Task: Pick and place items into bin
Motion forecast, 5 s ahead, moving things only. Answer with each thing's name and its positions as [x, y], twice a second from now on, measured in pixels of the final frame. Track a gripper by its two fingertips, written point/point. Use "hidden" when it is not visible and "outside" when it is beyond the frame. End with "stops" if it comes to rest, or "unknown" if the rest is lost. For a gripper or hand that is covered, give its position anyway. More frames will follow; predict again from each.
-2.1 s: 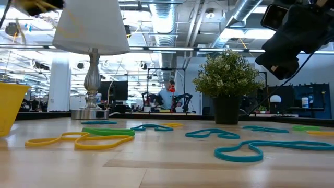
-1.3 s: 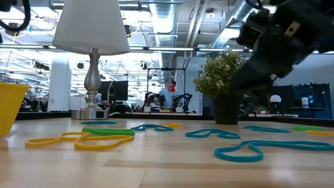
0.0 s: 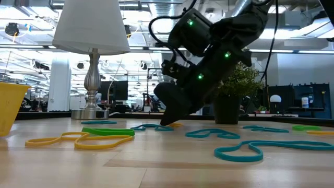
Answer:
robot's right gripper: [164, 124]/[168, 122] [165, 126]/[167, 125] [134, 53]/[134, 53] [164, 91]/[165, 91] [165, 101]/[170, 99] [170, 106]/[175, 104] [168, 106]/[173, 104] [167, 106]/[173, 104] [155, 127]/[161, 124] stops

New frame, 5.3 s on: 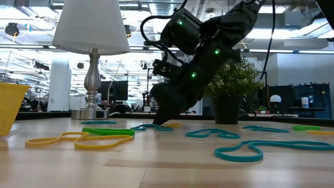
yellow rubber band: [171, 125] [170, 125] [170, 125] [170, 125] [170, 125] [170, 125] [162, 114] [143, 89] [76, 46] [22, 41] [12, 78]
robot's left gripper: outside outside outside outside outside outside outside outside [2, 13]/outside [34, 0]/outside [33, 1]/outside
robot's right gripper: [158, 127]/[164, 123] [167, 132]/[169, 131] [127, 71]/[127, 71] [183, 114]/[184, 111] [181, 122]/[177, 117] [175, 128]/[174, 124] [171, 128]/[171, 128] [142, 59]/[142, 59] outside outside outside

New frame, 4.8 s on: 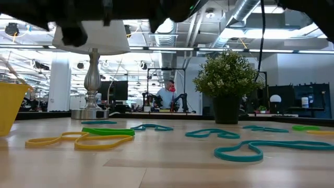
yellow rubber band: [13, 76] [9, 83] [9, 83] [9, 83] [9, 83] hidden hidden hidden hidden [9, 83] [9, 83]
yellow rubber band: [80, 140] [80, 140] [80, 140] [80, 140] [80, 140] [83, 140] [87, 140] [91, 140] [93, 139] stops
robot's left gripper: [33, 0]/outside [33, 1]/outside outside [74, 13]/[70, 6] [107, 55]/[101, 49] [82, 137]/[64, 138] [96, 133]/[79, 136] [95, 127]/[73, 130] [96, 135]/[70, 138] [101, 160]/[78, 165] [79, 170]/[78, 170]
robot's right gripper: outside outside [99, 71]/[102, 77] [205, 2]/[203, 6] outside [255, 7]/[254, 10] outside stops

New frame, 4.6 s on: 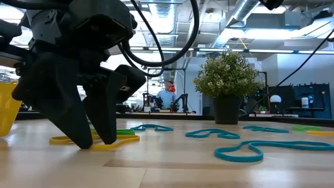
yellow rubber band: [93, 139] [95, 140] [52, 79] [10, 48] [11, 68] hidden hidden hidden hidden hidden hidden
robot's left gripper: [101, 162]/[79, 168] [80, 161]/[80, 161] outside outside outside outside outside [50, 7]/[45, 4] [48, 9]/[43, 6] stops
robot's right gripper: outside outside outside outside/[250, 1] [260, 20]/[258, 23] [280, 16]/[276, 21] [319, 51]/[314, 54] outside outside outside outside

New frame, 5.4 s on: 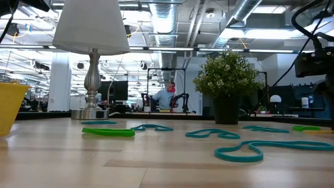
yellow rubber band: [320, 132] [267, 98] hidden hidden hidden hidden hidden hidden hidden hidden hidden
robot's left gripper: [47, 9]/[41, 7] [48, 9]/[42, 6] outside [53, 0]/outside [52, 0]/outside [51, 3]/outside [55, 22]/[53, 19] [71, 58]/[70, 57] [98, 84]/[97, 83] [102, 122]/[101, 124] [103, 106]/[103, 107]
robot's right gripper: outside/[333, 137] [267, 79]/[267, 79] outside outside outside outside outside outside [258, 10]/[257, 16] [253, 18]/[252, 24] [253, 19]/[252, 26]

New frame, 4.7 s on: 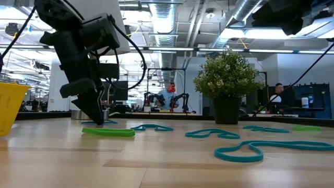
teal rubber band: [99, 123] [99, 123] [99, 123] [99, 123] [100, 123] [100, 122] [101, 122] [84, 93] [72, 72] hidden hidden
robot's left gripper: [103, 122]/[102, 124] [104, 102]/[104, 103] [100, 122]/[100, 124] [102, 119]/[102, 121] [107, 119]/[107, 120] [105, 120]/[106, 121] [106, 122]/[107, 123] [107, 110]/[107, 110] [27, 21]/[27, 21] outside outside
robot's right gripper: [253, 18]/[252, 24] [253, 21]/[252, 27] [252, 20]/[252, 26] [252, 20]/[252, 26] [252, 20]/[252, 26] [252, 20]/[252, 26] [252, 20]/[252, 26] [253, 20]/[252, 26] [255, 21]/[254, 27] [254, 26]/[254, 33] [253, 23]/[253, 30]

